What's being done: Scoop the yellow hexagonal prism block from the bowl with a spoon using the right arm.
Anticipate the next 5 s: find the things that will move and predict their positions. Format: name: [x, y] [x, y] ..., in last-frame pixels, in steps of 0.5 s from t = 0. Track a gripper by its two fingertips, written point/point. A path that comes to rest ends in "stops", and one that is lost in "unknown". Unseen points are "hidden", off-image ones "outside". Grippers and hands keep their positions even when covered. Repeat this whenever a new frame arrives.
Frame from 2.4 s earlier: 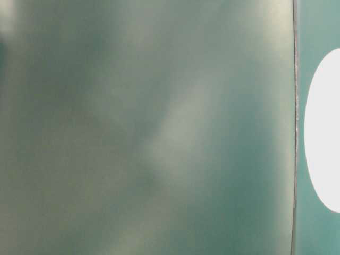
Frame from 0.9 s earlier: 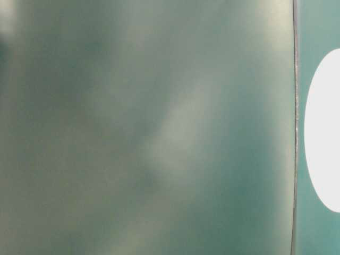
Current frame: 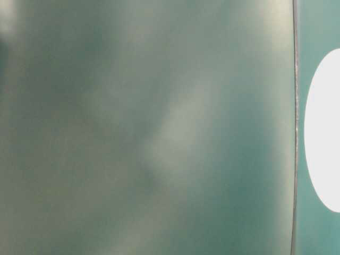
red plastic spoon: hidden hidden [314, 38] [298, 55] [296, 63] [303, 66] [303, 64] [303, 62] [303, 60] [310, 63] [318, 66]
robot's right gripper: outside outside outside [262, 15]/[259, 24] [255, 28]/[258, 34] [275, 45]/[277, 50] [286, 50]/[286, 52] [288, 53]/[287, 54] [289, 52]/[289, 53] [299, 53]/[298, 55] [310, 58]/[306, 59]

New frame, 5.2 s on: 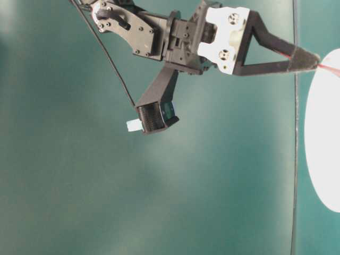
red plastic spoon: [321, 66] [320, 85] [308, 104] [281, 126] [267, 96] [284, 81] [294, 68] [304, 57] [317, 58] [317, 74] [318, 89]
robot's right gripper: [314, 60]/[309, 61] [309, 85]/[304, 83] [296, 114]/[291, 110] [254, 119]/[251, 116] [238, 82]/[239, 83] [249, 61]/[251, 61] [259, 46]/[260, 44] [275, 43]/[275, 40] [307, 54]/[302, 50] [322, 75]/[316, 69] [322, 101]/[316, 91]

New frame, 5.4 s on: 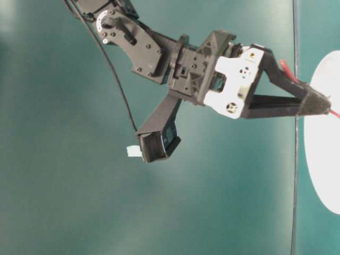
red plastic spoon: [319, 102] [324, 98] [328, 112] [331, 123] [332, 125] [325, 134] [303, 138] [277, 133] [240, 126] [214, 120] [210, 114]
yellow hexagonal block: hidden hidden hidden [333, 196] [335, 185] [332, 178] [310, 176] [283, 171] [243, 165] [214, 159] [210, 153]
white bowl: [325, 132] [324, 133] [323, 137] [323, 140] [324, 139] [324, 136] [324, 133] stops
robot's right gripper: [321, 118]/[315, 108] [328, 120]/[321, 109] [329, 125]/[323, 113] [324, 131]/[318, 120] [328, 129]/[321, 118] [314, 128]/[309, 117] [280, 125]/[279, 115] [257, 118]/[259, 109] [211, 109]/[218, 103] [193, 103]/[202, 97] [181, 97]/[191, 92]

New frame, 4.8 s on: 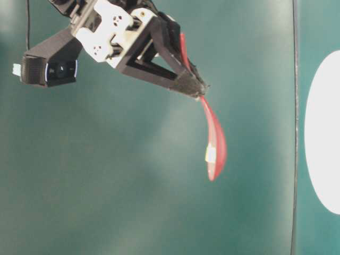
red plastic spoon: [211, 115] [208, 113] [207, 112] [207, 112] [206, 112] [206, 113] [205, 113] [201, 114] [195, 111] [184, 101] [173, 91]
yellow hexagonal block: [211, 155] [208, 152] [208, 150] [208, 150] [207, 150] [206, 151] [205, 151] [205, 150] [206, 149] hidden hidden
robot's right gripper: [187, 99]/[197, 93] [180, 96]/[190, 91] [184, 93]/[193, 88] [183, 93]/[193, 89] [184, 93]/[193, 89] [183, 94]/[192, 90] [183, 95]/[191, 90] [183, 94]/[192, 90] [185, 94]/[191, 90] [184, 94]/[190, 91] [180, 83]/[187, 81]

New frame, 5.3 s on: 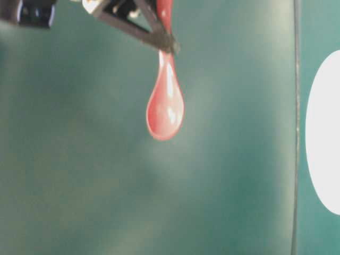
red plastic spoon: [166, 85] [208, 47] [286, 17] hidden hidden hidden hidden hidden hidden hidden hidden
robot's right gripper: [160, 50]/[168, 51] outside outside outside outside outside outside outside outside outside outside

